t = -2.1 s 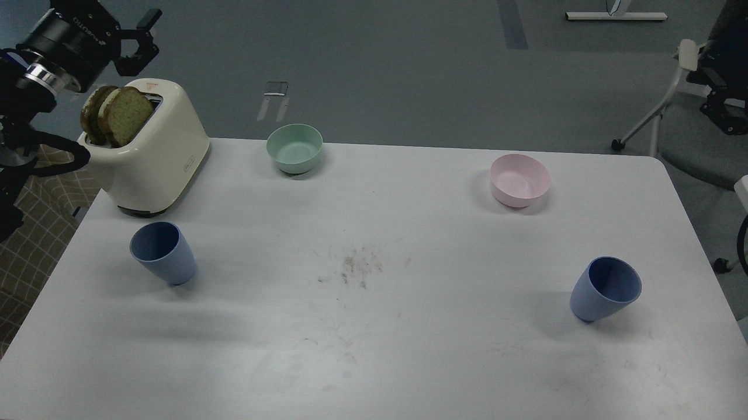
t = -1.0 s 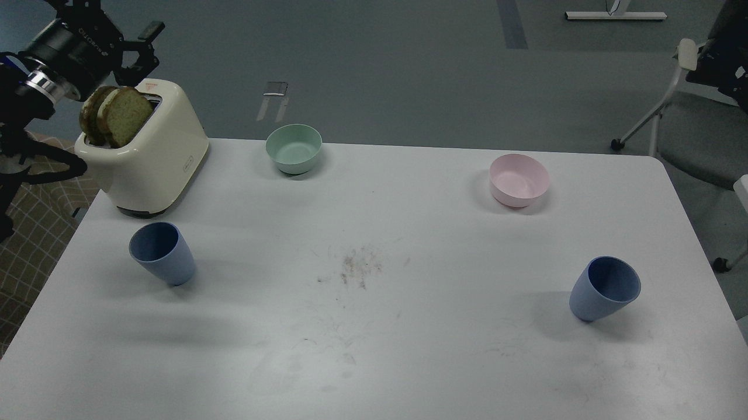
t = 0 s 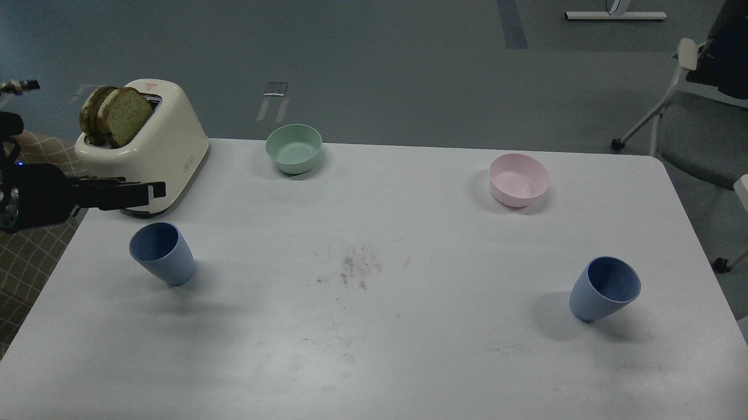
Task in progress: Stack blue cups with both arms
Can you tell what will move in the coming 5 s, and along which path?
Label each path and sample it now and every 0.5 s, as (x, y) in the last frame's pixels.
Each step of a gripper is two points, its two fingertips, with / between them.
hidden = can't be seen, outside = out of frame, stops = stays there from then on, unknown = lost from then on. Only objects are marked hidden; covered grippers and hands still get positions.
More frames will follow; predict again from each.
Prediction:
blue cup: (164, 253) (164, 253) (164, 253) (186, 235) (249, 191) (357, 222) (369, 239) stops
robot's left gripper: (164, 198)/(127, 191) (148, 232)/(112, 223) (149, 234)/(132, 232) (152, 224)/(152, 224) (255, 168)/(255, 168) (351, 201)/(351, 201) (362, 216)/(361, 214) (371, 225)/(360, 212) (364, 137)/(335, 127) outside/(223, 15) outside/(204, 23)
robot's right gripper: outside outside outside outside outside outside outside outside outside (735, 55)/outside (649, 218)/(697, 208)

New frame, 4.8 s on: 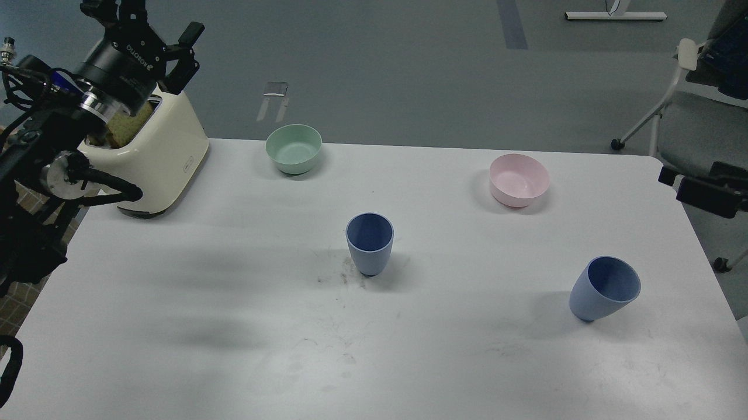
blue cup: (604, 289) (604, 289) (604, 289) (602, 289) (599, 263) (543, 151) (440, 162) (388, 201) (377, 218) stops
robot's left gripper: outside/(201, 21) outside/(210, 28) outside/(217, 34) outside/(219, 36) outside/(220, 37) outside/(216, 32) stops
robot's right gripper: (657, 184)/(704, 180) (636, 257)/(682, 249) (612, 262)/(643, 258) (610, 270)/(620, 268) (617, 257)/(617, 257) (557, 117)/(557, 117) (403, 163)/(403, 163) (383, 185)/(383, 185) (386, 201)/(387, 199) (385, 205)/(394, 198) (376, 198)/(399, 180)

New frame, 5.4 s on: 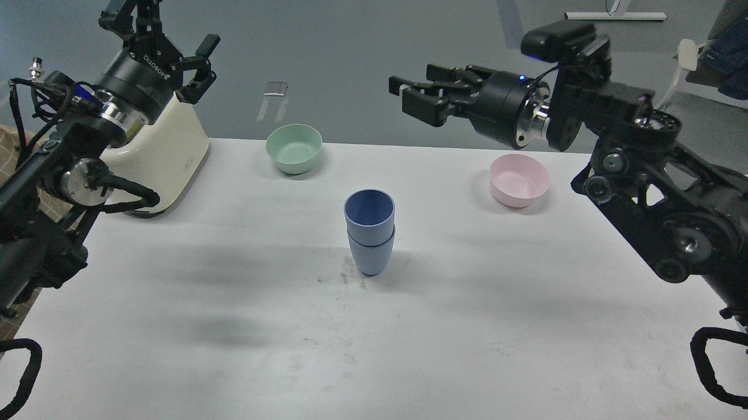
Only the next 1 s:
robot's left gripper: outside/(216, 32) outside/(209, 28) outside/(189, 20)
robot's right gripper: (398, 64)/(443, 55) outside outside/(646, 27)

